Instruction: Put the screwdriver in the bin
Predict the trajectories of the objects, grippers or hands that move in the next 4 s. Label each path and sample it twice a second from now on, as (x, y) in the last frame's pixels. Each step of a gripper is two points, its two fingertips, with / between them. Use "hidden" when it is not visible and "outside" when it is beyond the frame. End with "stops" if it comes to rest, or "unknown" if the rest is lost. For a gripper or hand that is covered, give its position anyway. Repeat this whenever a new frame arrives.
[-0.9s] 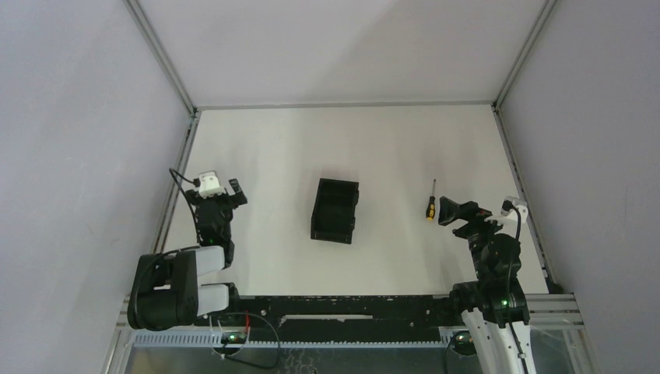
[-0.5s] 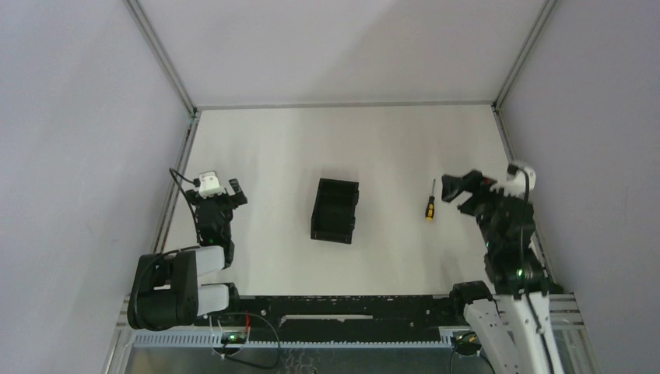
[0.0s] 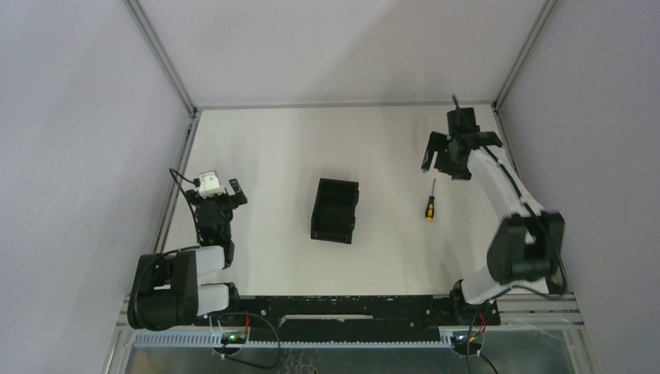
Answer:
black and yellow screwdriver: (431, 202) (430, 202) (435, 188) (383, 183) (337, 201) (337, 215) stops
right gripper: (424, 172)/(454, 179) (427, 199)/(436, 200) (432, 190)/(438, 191) (380, 186)/(386, 187) (333, 200)/(339, 198) (333, 214)/(339, 212) (321, 205)/(348, 198) (362, 198)/(393, 192) (402, 221)/(431, 225)

